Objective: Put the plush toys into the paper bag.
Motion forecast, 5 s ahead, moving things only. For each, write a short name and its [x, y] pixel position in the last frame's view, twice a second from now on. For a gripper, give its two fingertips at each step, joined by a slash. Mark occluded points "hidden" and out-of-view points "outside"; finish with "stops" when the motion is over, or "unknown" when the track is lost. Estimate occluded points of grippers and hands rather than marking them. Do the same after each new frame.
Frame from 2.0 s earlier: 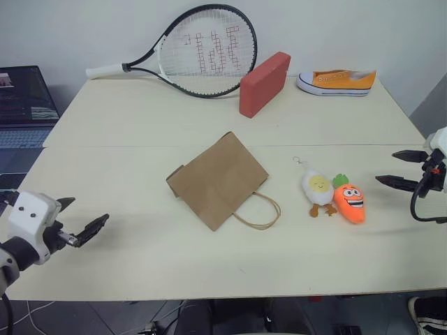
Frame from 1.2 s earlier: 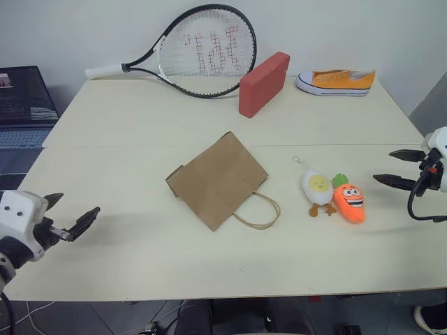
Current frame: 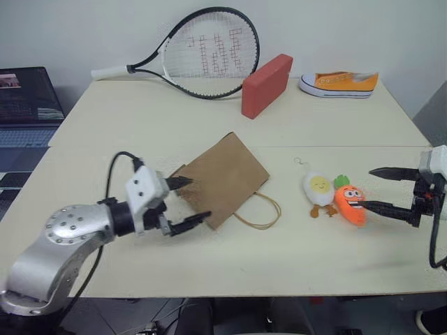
brown paper bag: [219, 181] [222, 180] [224, 180] [223, 179] [219, 174] [218, 173] [215, 170] [214, 168] [212, 164] [208, 159] [208, 159]
left gripper: [193, 181]/[211, 213] [240, 191]/[254, 222] [275, 202]/[285, 229] [277, 204]/[279, 207] [269, 179]/[270, 182] [265, 173]/[266, 176] [261, 161]/[262, 164] [255, 147]/[255, 151] [238, 115]/[239, 118] [222, 88]/[223, 92] [232, 102]/[233, 105]
right gripper: [369, 172]/[358, 203] [354, 193]/[346, 228] [342, 206]/[337, 244] [323, 206]/[315, 238] [266, 201]/[261, 208] [241, 188]/[238, 193] [229, 186]/[227, 190] [228, 184]/[225, 188] [228, 184]/[225, 187] [228, 183]/[225, 186] [233, 179]/[230, 182]

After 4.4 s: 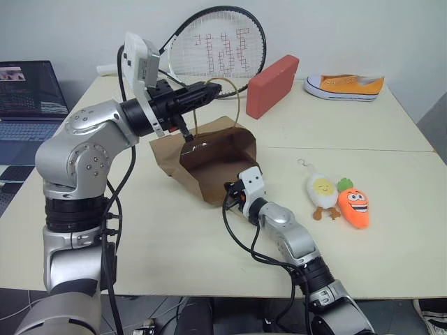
brown paper bag: [207, 159] [208, 159] [209, 160] [210, 160] [211, 162] [211, 163] [211, 163] [211, 164] [208, 167] [204, 170] [202, 171]
white egg plush toy: [323, 191] [323, 191] [323, 191] [323, 191] [323, 190] [322, 189] [291, 180] [254, 177] [237, 174] [232, 172] [236, 176]
left gripper: [220, 85]/[221, 89] [230, 99]/[231, 102] [240, 112]/[241, 116] [245, 123]/[246, 126] [245, 131]/[246, 134] [245, 135]/[246, 138] [243, 135]/[244, 138] [245, 135]/[246, 138] [248, 138]/[249, 141] stops
right gripper: [227, 184]/[224, 187] [232, 180]/[229, 183] [237, 177]/[235, 179] [285, 175]/[275, 190] [316, 186]/[306, 206] [320, 190]/[316, 198] [293, 177]/[289, 183] [258, 172]/[252, 178] [239, 165]/[234, 169] [232, 158]/[229, 163] [244, 154]/[230, 166]

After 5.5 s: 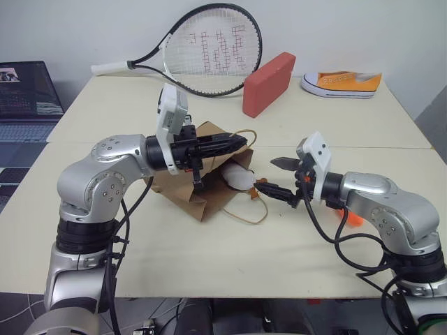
white egg plush toy: [240, 178] [240, 177] [234, 177] [250, 175] [263, 172] [251, 174] [236, 175] [221, 176] hidden [210, 181] [213, 181]
left gripper: [246, 139]/[247, 142] [248, 142]/[249, 145] [247, 144]/[247, 147] [245, 144]/[245, 147] [242, 144]/[243, 147] [244, 144]/[245, 147] [246, 147]/[246, 150] [249, 155]/[249, 158] [250, 161]/[251, 164] [242, 149]/[243, 151] [245, 150]/[246, 153]
right gripper: [270, 161]/[254, 184] [258, 173]/[241, 189] [246, 181]/[242, 186] [264, 178]/[261, 183] [280, 174]/[277, 181] [269, 177]/[265, 184] [252, 179]/[248, 184] [233, 177]/[230, 181] [223, 167]/[221, 177] [251, 167]/[233, 184] [341, 175]/[319, 192]

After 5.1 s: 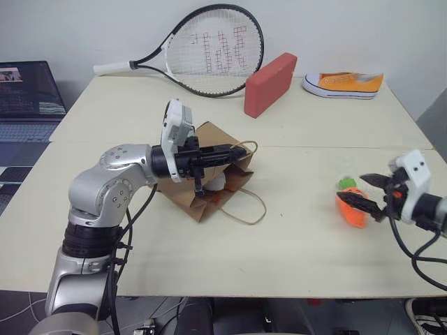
orange carrot plush toy: [353, 202] [353, 202] [349, 199] [304, 196] [259, 193] [228, 184] [223, 177] hidden hidden [230, 173] [230, 173]
left gripper: [246, 151]/[247, 154] [247, 151]/[247, 154] [244, 151]/[245, 154] [244, 150]/[245, 153] [244, 150]/[245, 153] [246, 154]/[247, 156] [251, 163]/[251, 166] [251, 163]/[252, 167] [249, 154]/[250, 157] [246, 144]/[247, 147] [245, 141]/[246, 144]
right gripper: [359, 177]/[337, 193] [374, 210]/[351, 218] [350, 213]/[343, 218] [310, 209]/[304, 216] [270, 205]/[265, 213] [240, 192]/[235, 200] [229, 181]/[226, 186] [225, 170]/[222, 177] [249, 174]/[241, 188] [274, 178]/[260, 200] [268, 188]/[255, 207]

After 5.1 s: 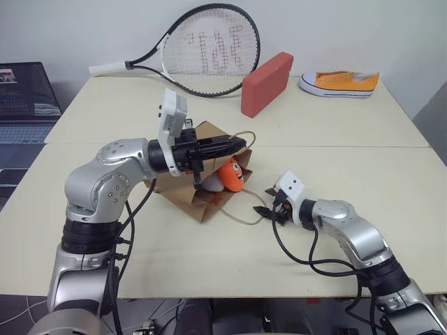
brown paper bag: [203, 172] [202, 170] [225, 159] [255, 165] [265, 156] [266, 158] [269, 158] [269, 158] [269, 159] [272, 160] [274, 161]
white egg plush toy: [213, 181] [212, 180] [221, 169] hidden hidden hidden hidden hidden hidden hidden hidden
orange carrot plush toy: [230, 173] [228, 171] [236, 158] [249, 167] [257, 159] [258, 160] [259, 160] [259, 160] [260, 160] [262, 160] [264, 161]
left gripper: [245, 141]/[246, 144] [240, 135]/[240, 138] [234, 103]/[235, 107] [251, 92]/[253, 95] [256, 91]/[260, 99] [229, 94]/[243, 119] [204, 127]/[220, 148] [216, 143]/[232, 162] [226, 148]/[241, 168] [233, 151]/[250, 169] [241, 154]/[259, 170]
right gripper: [265, 191]/[253, 208] [259, 193]/[257, 195] [291, 150]/[289, 153] [315, 133]/[313, 137] [315, 126]/[310, 131] [329, 120]/[311, 132] [352, 132]/[336, 158] [324, 162]/[317, 202] [315, 156]/[309, 204] stops

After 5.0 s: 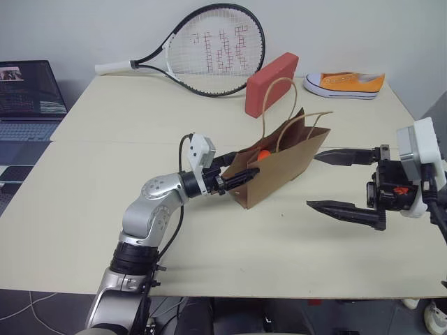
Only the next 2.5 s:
brown paper bag: [274, 161] [279, 171] [283, 182] [286, 190] stops
orange carrot plush toy: [264, 161] hidden hidden hidden [278, 182] [278, 182]
left gripper: [241, 154]/[259, 170] [246, 161]/[256, 170] [248, 168]/[253, 173] [242, 175]/[244, 183] [208, 168]/[213, 196] [154, 159]/[168, 188]
right gripper: [314, 157]/[306, 202] [332, 167]/[321, 212] [352, 180]/[339, 224] [361, 182]/[347, 226] [364, 168]/[350, 210] [390, 154]/[384, 193]

